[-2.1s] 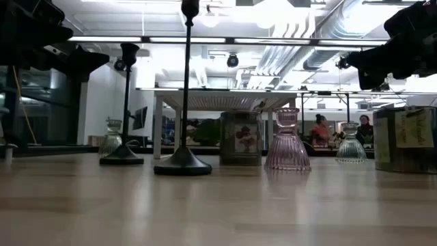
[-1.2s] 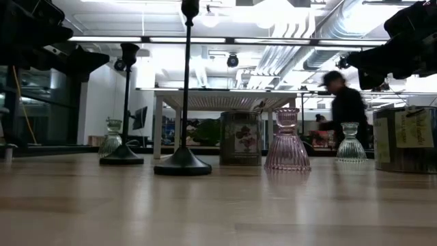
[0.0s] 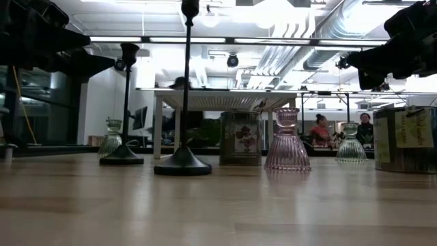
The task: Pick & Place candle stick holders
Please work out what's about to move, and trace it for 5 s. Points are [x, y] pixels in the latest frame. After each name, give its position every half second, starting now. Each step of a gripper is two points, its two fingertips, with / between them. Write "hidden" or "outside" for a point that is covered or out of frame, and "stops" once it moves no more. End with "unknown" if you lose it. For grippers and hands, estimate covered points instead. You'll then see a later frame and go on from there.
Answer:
robot's right gripper: [348, 61]/[348, 61] [346, 61]/[346, 61] [348, 61]/[348, 62] [338, 65]/[338, 66] [339, 81]/[341, 82] [333, 67]/[345, 71] [329, 34]/[344, 37] [353, 63]/[370, 69] [378, 98]/[400, 103] [361, 113]/[383, 116] [349, 127]/[371, 127]

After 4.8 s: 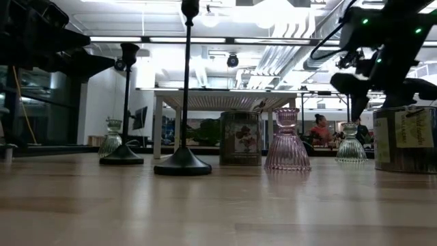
clear ribbed glass candlestick holder: [351, 143] [351, 143] [348, 143] [348, 142] [348, 142] [346, 138] [336, 120] [317, 81] [287, 70] [264, 83] [259, 90]
robot's right gripper: [353, 122]/[375, 123] [339, 132]/[360, 131] [339, 133]/[359, 131] [340, 133]/[353, 132] [341, 133]/[352, 132] [340, 132]/[351, 131] [331, 110]/[340, 111] [312, 68]/[320, 69] [283, 56]/[289, 59] [260, 73]/[267, 75] [256, 80]/[262, 82]

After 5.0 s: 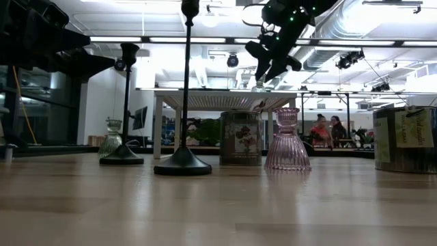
robot's right gripper: [256, 80]/[262, 82] [258, 81]/[264, 83] [259, 82]/[266, 83] [256, 85]/[262, 86] [256, 85]/[263, 87] [255, 85]/[262, 86] [254, 85]/[263, 86] [253, 83]/[267, 86] [254, 72]/[268, 76] [268, 55]/[281, 61] [285, 40]/[297, 48]

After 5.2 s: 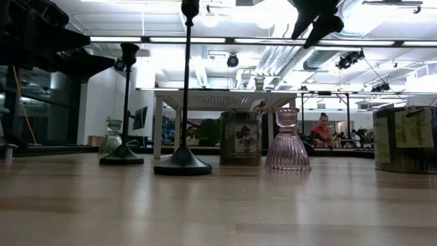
robot's right gripper: [293, 41]/[304, 49] [329, 40]/[340, 49] [373, 74]/[390, 76] [412, 108]/[434, 108] [415, 120]/[436, 119] [413, 125]/[433, 124] [414, 126]/[424, 126] [413, 127]/[421, 126] [413, 127]/[419, 126] [414, 126]/[414, 126] [414, 126]/[414, 126]

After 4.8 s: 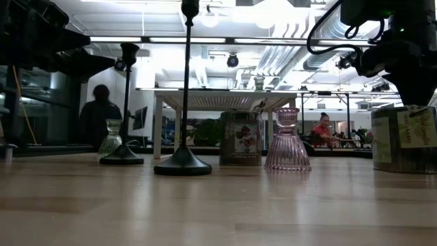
jar candle with yellow tag: [407, 139] [407, 139] [406, 139] [399, 136] [387, 120] [358, 82] [308, 61] [276, 69] [268, 77] [265, 80] [263, 82]
robot's right gripper: [414, 126]/[414, 126] [413, 124]/[413, 124] [407, 119]/[407, 119] [399, 112]/[400, 112] [389, 98]/[389, 99] [357, 60]/[357, 60] [309, 47]/[309, 47] [277, 55]/[277, 55] [270, 70]/[270, 70] [269, 73]/[269, 73] [270, 74]/[270, 74]

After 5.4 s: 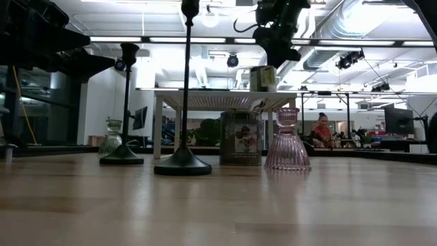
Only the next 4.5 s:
robot's right gripper: [268, 76]/[268, 76] [268, 77]/[268, 78] [271, 78]/[271, 78] [272, 76]/[272, 76] [268, 74]/[268, 74] [268, 73]/[268, 73] [268, 69]/[272, 71] [288, 49]/[293, 52] [305, 49]/[308, 54] [298, 65]/[302, 70]

